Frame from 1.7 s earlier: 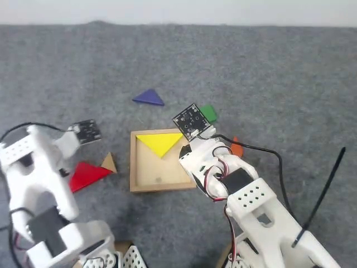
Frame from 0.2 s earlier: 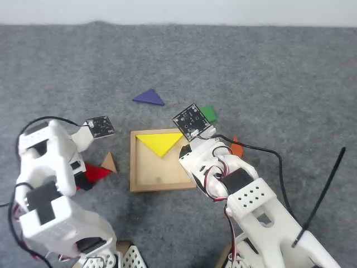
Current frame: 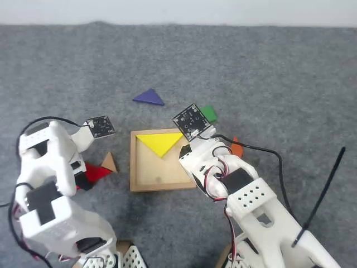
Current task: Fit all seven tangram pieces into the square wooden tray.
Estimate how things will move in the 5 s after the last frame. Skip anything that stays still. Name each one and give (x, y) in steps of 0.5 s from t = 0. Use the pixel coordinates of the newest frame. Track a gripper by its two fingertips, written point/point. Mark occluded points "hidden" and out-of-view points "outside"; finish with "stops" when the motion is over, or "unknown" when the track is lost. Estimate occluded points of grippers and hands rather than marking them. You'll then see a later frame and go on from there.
large red triangle: (87, 175) (88, 175) (88, 174) (96, 167) (135, 160) (145, 158) (146, 159) stops
left gripper: (81, 164)/(89, 187) (81, 165)/(88, 188) (80, 165)/(87, 187) (90, 158)/(92, 179) (139, 151)/(126, 168) (150, 149)/(138, 165) (152, 149)/(139, 166) (140, 150)/(132, 168) (121, 152)/(122, 170) (109, 154)/(119, 167) (110, 157)/(124, 160)
right gripper: (182, 152)/(189, 147) (182, 152)/(189, 147) (182, 152)/(189, 147) (188, 149)/(194, 144) (209, 136)/(217, 133) stops

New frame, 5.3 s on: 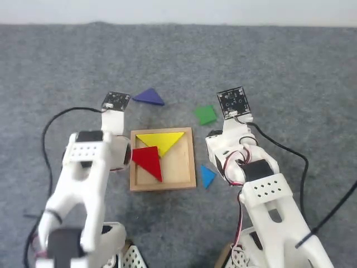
left gripper: (112, 157)/(125, 159) (118, 148)/(128, 150) (119, 146)/(130, 148) (120, 145)/(132, 146) (119, 139)/(132, 140) (117, 131)/(130, 133) (113, 125)/(126, 126) (99, 126)/(112, 124) (85, 128)/(98, 123) (74, 128)/(86, 121) (74, 128)/(86, 121)
right gripper: (210, 135)/(218, 132) (210, 135)/(218, 132) (208, 137)/(216, 134) (206, 139)/(214, 136) (205, 140)/(213, 137) (205, 140)/(213, 137) (202, 143)/(209, 140) (184, 155)/(191, 151) (167, 168)/(172, 162) (151, 177)/(156, 171) (143, 177)/(148, 171)

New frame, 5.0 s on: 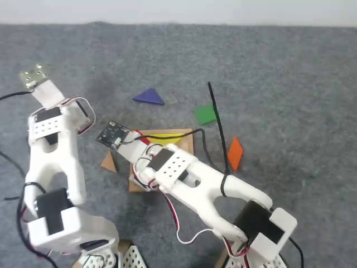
left gripper: (74, 128)/(86, 121) (74, 128)/(86, 121) (74, 128)/(86, 121) (74, 128)/(86, 121) (74, 128)/(86, 121) (74, 128)/(86, 121) (74, 128)/(86, 121) (74, 128)/(86, 121) (75, 134)/(88, 128) (78, 144)/(90, 139) (89, 170)/(103, 168)
right gripper: (142, 177)/(147, 171) (155, 153)/(160, 148) (158, 158)/(164, 153) (161, 164)/(166, 159) (153, 156)/(159, 151) (151, 158)/(157, 153) (153, 170)/(158, 164) (151, 173)/(156, 167) (152, 175)/(158, 170) (157, 177)/(163, 172) (168, 165)/(174, 160)

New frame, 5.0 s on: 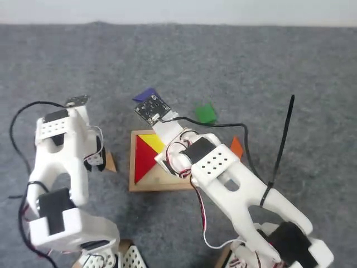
small tan triangle: (109, 163) (109, 163) (109, 163) (107, 160) (105, 158) (105, 158) (106, 158) (106, 159) (107, 159) (122, 164) (145, 171)
left gripper: (89, 170)/(102, 169) (93, 169)/(119, 162) (101, 170)/(124, 165) (98, 164)/(120, 162) (95, 159)/(116, 160) (95, 157)/(115, 160) (97, 157)/(116, 161) (98, 157)/(115, 160) (99, 157)/(115, 160) (115, 160)/(127, 167) (140, 165)/(146, 177)
right gripper: (168, 165)/(174, 160) (168, 165)/(174, 160) (168, 165)/(174, 160) (168, 165)/(174, 160) (168, 165)/(174, 160) (168, 165)/(174, 160) (168, 165)/(174, 160) (168, 165)/(174, 160) (168, 165)/(174, 160) (186, 150)/(193, 146) (217, 125)/(225, 123)

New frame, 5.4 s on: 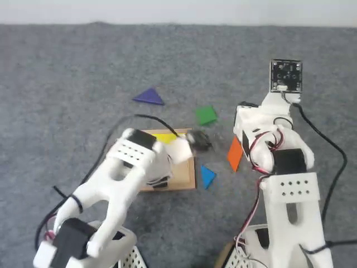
small tan triangle: (164, 176) hidden hidden (153, 176) (153, 176) (152, 177) (149, 179) (147, 181) stops
left gripper: (160, 169)/(161, 185) (156, 171)/(158, 189) (152, 171)/(154, 190) (104, 156)/(116, 165) (75, 158)/(90, 159) (71, 165)/(85, 164) stops
right gripper: (242, 104)/(250, 105) (241, 104)/(250, 104) (241, 104)/(250, 104) (211, 123)/(219, 121) (178, 162)/(185, 157) (167, 177)/(173, 172) (168, 170)/(174, 164) (168, 163)/(174, 157) (209, 166)/(216, 162) (223, 148)/(231, 145) (192, 123)/(200, 120)

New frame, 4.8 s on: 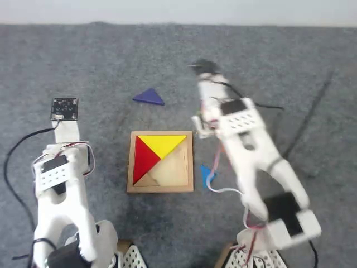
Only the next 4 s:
large red triangle: (143, 160) (143, 160) (143, 160) (143, 160) (143, 159) (143, 155) (143, 152) (145, 149) (139, 161)
small tan triangle: (147, 181) (147, 181) (147, 181) (147, 181) (147, 179) (146, 175) (146, 171) (146, 169) (142, 181)
purple triangle: (149, 98) (149, 98) (150, 100) (155, 110) (163, 121) (165, 121) (167, 121) (167, 119) hidden
square wooden tray: (161, 162) (161, 162) (161, 162) (161, 162) (161, 161) (161, 158) (161, 155) (162, 153) (157, 162)
right gripper: (205, 132)/(214, 130) (171, 110)/(178, 106) (151, 99)/(158, 96) (154, 110)/(161, 106) (161, 118)/(166, 113) (163, 121)/(167, 115) (166, 124)/(168, 117) (167, 124)/(169, 116) (159, 132)/(161, 125)

